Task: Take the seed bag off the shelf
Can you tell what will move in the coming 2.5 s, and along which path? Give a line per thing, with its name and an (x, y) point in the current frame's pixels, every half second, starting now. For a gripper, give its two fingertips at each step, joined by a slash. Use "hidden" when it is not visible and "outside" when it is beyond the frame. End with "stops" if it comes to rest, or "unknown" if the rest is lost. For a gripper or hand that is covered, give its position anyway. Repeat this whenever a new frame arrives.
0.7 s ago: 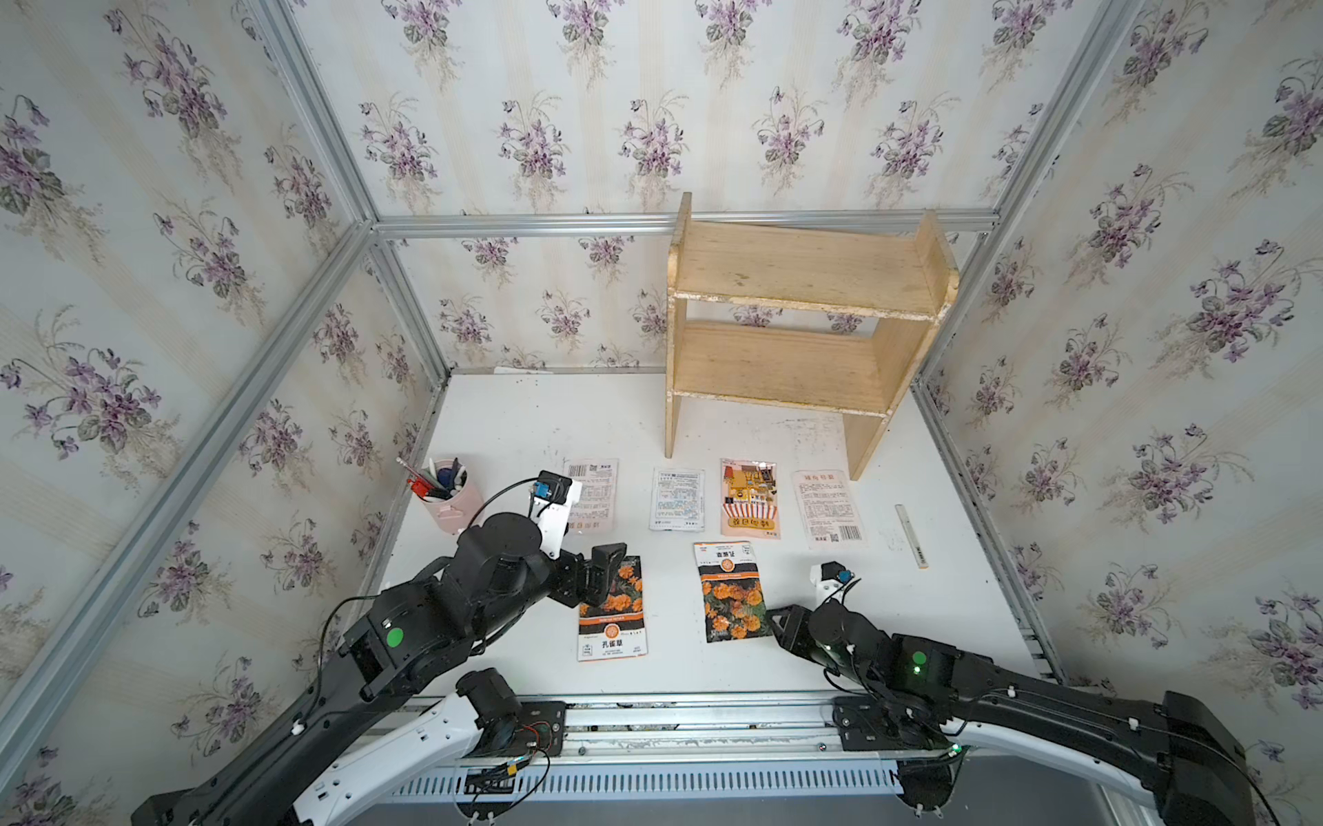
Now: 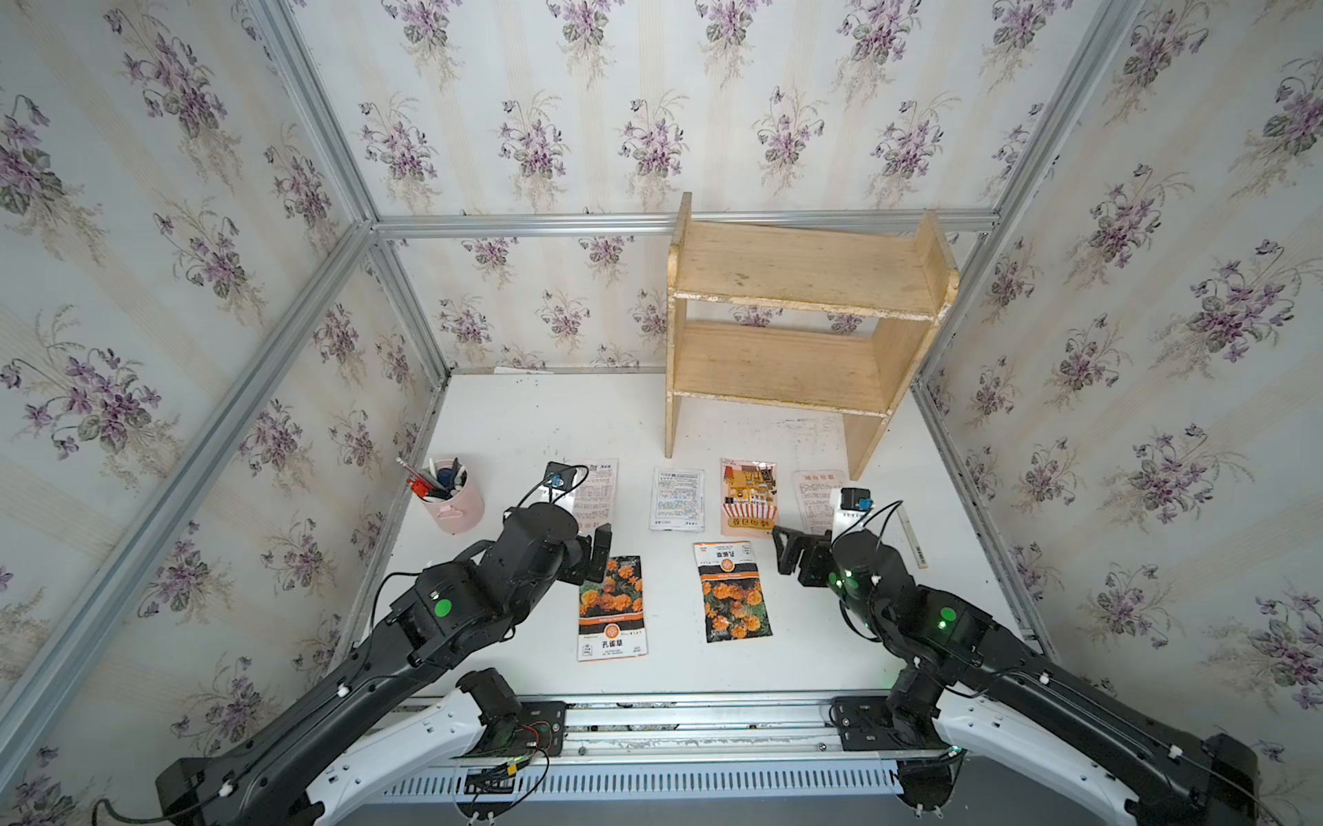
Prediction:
robot's left gripper: (547, 513)/(608, 529) (530, 493)/(590, 503) (511, 485)/(567, 489) stops
robot's right gripper: (777, 528)/(827, 533) (830, 475)/(881, 484) (835, 477)/(887, 483) stops

